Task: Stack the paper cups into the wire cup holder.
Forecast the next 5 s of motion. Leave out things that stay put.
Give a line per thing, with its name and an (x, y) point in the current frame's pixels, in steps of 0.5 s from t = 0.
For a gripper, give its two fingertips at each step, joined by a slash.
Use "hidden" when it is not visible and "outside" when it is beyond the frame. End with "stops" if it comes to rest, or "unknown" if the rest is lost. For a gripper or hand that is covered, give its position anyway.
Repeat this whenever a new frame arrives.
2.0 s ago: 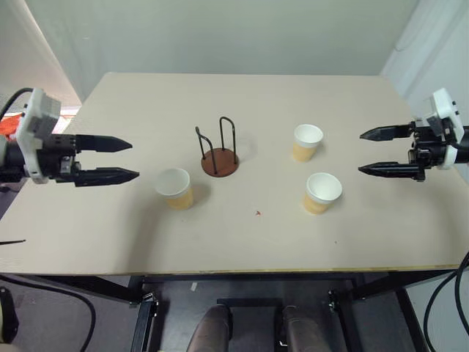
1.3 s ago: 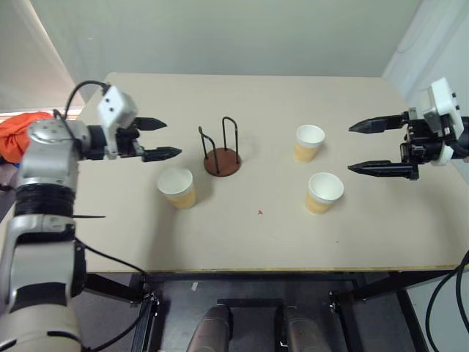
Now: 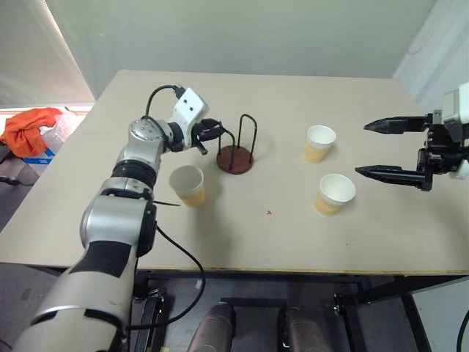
wire cup holder with wooden base: (236, 148) (248, 160) (268, 170) (274, 204) (269, 211) (265, 210) (262, 210) (260, 211) (257, 211) stops
yellow and white paper cup: (334, 194) (335, 194) (333, 193) (333, 192) (332, 192) (330, 191) (327, 192) (324, 181) (303, 141) (271, 168) (257, 195)
yellow and white paper cup: (319, 144) (319, 143) (317, 143) (317, 144) (315, 143) (313, 142) (310, 142) (307, 142) (304, 142) stops
yellow and white paper cup: (188, 186) (188, 186) (187, 188) (189, 186) (188, 187) (184, 188) (180, 188) (178, 189) (175, 191) (173, 191) (171, 192)
left gripper: (221, 123)/(224, 130) (235, 131)/(236, 135) (251, 133)/(250, 138) (262, 168)/(262, 174) (256, 167)/(257, 181) (231, 151)/(232, 183) (192, 161)/(189, 202) (185, 156)/(188, 198) (175, 158)/(180, 198) (176, 164)/(180, 203) (177, 160)/(183, 198)
right gripper: (363, 128)/(355, 169) (364, 127)/(355, 169) (356, 140)/(350, 183) (338, 170)/(338, 210) (337, 175)/(336, 214) (334, 174)/(335, 211) (326, 187)/(328, 216) (325, 186)/(322, 193) (311, 147)/(306, 157) (280, 174)/(280, 183) (276, 181)/(281, 195)

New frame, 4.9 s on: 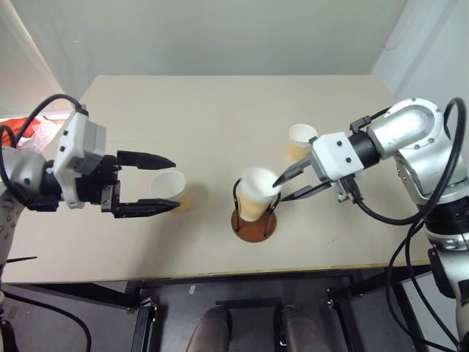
wire cup holder with wooden base: (255, 213) (253, 214) (251, 216) (251, 214) (248, 215) (244, 215) stops
yellow and white paper cup: (257, 194) (255, 203) (254, 210) (254, 209) (251, 209) (247, 210) stops
yellow and white paper cup: (301, 142) (300, 142) (298, 142) (295, 120) (273, 136) (255, 167) (251, 180) (247, 194) (244, 205) stops
yellow and white paper cup: (171, 191) (168, 193) (166, 195) (167, 194) (164, 195) (160, 196) stops
left gripper: (176, 165)/(181, 204) (182, 141)/(193, 177) (187, 123)/(203, 157) (179, 126)/(196, 161) (170, 158)/(176, 196) (167, 176)/(168, 215) (167, 178)/(169, 217) (164, 176)/(168, 215) (157, 179)/(160, 216) (159, 195)/(156, 228) (163, 205)/(163, 219)
right gripper: (273, 186)/(280, 200) (288, 161)/(287, 177) (299, 144)/(291, 159) (295, 125)/(290, 133) (282, 142)/(278, 152) (267, 173)/(265, 184) (261, 186)/(263, 196) (255, 184)/(268, 203) (238, 155)/(260, 195) (231, 111)/(229, 154) (231, 114)/(227, 160)

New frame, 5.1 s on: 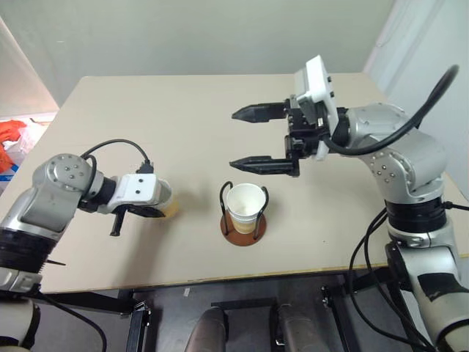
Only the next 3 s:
wire cup holder with wooden base: (243, 216) (251, 215) (251, 215) (256, 216) (258, 217) (255, 219) (253, 219)
yellow and white paper cup: (245, 210) (253, 210) (253, 210) (258, 212) (261, 213) (257, 214) (255, 215)
yellow and white paper cup: (245, 205) (254, 204) (254, 205) (259, 206) (262, 207) (258, 209) (255, 209)
yellow and white paper cup: (158, 198) (173, 145) (240, 149) (259, 177) (264, 196) (259, 203) (256, 203)
left gripper: (164, 206)/(166, 216) (174, 152)/(180, 164) (229, 148)/(240, 174) (249, 180)/(253, 201) (258, 191)/(243, 208) (239, 175)/(222, 202) (161, 181)/(162, 205)
right gripper: (231, 117)/(229, 164) (323, 154)/(325, 195) (378, 152)/(376, 195) (386, 155)/(380, 199) (387, 170)/(380, 213) (362, 171)/(358, 212) (339, 154)/(338, 189)

